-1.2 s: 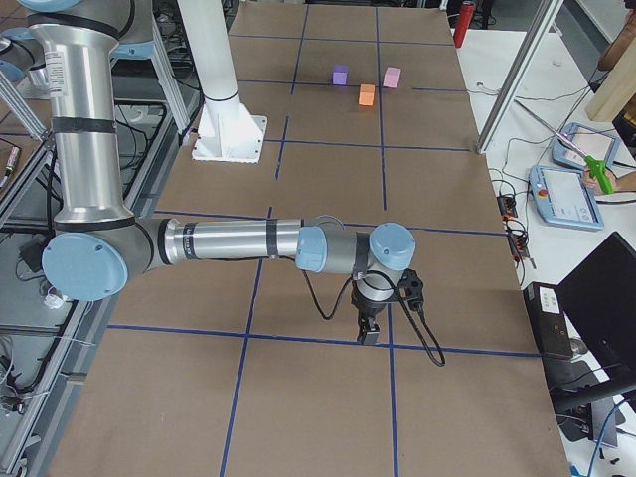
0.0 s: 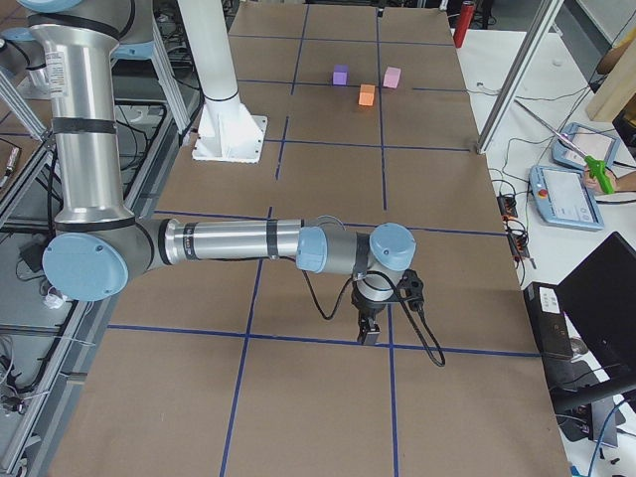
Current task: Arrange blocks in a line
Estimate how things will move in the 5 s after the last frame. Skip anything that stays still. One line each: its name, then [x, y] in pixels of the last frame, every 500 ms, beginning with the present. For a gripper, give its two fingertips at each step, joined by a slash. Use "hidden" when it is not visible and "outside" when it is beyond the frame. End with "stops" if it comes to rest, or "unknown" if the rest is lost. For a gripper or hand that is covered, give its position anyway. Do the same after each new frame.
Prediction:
orange block: [367, 95] [367, 95] [367, 95] [367, 95] [367, 95] [368, 93] [369, 89] [369, 74] [371, 53] [373, 47] [370, 57]
right gripper: [381, 17]/[380, 12] [375, 44]/[374, 38] [369, 70]/[369, 64] [367, 86]/[367, 80] [367, 94]/[367, 88] [369, 94]/[369, 88] [370, 90]/[370, 84] [369, 76]/[369, 70] [371, 56]/[371, 50] [373, 49]/[373, 43] [370, 59]/[371, 53]

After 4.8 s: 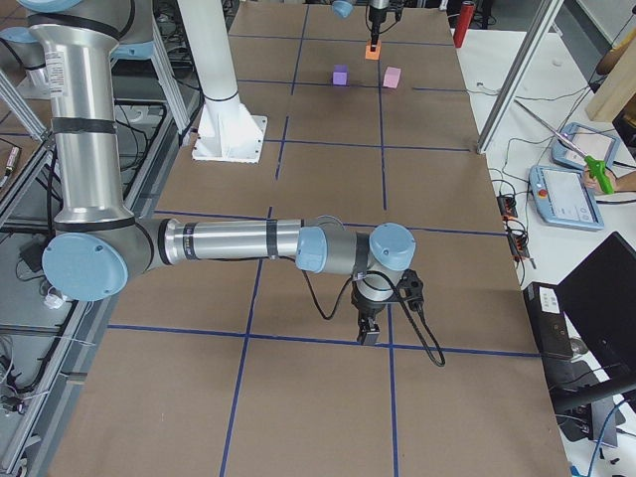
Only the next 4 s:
orange block: [373, 50] [367, 66] [364, 77] stops
right gripper: [373, 52]/[374, 46] [368, 67]/[369, 61] [365, 78]/[366, 72] [365, 80]/[366, 73] [369, 71]/[370, 65] [373, 63]/[374, 57] outside outside outside

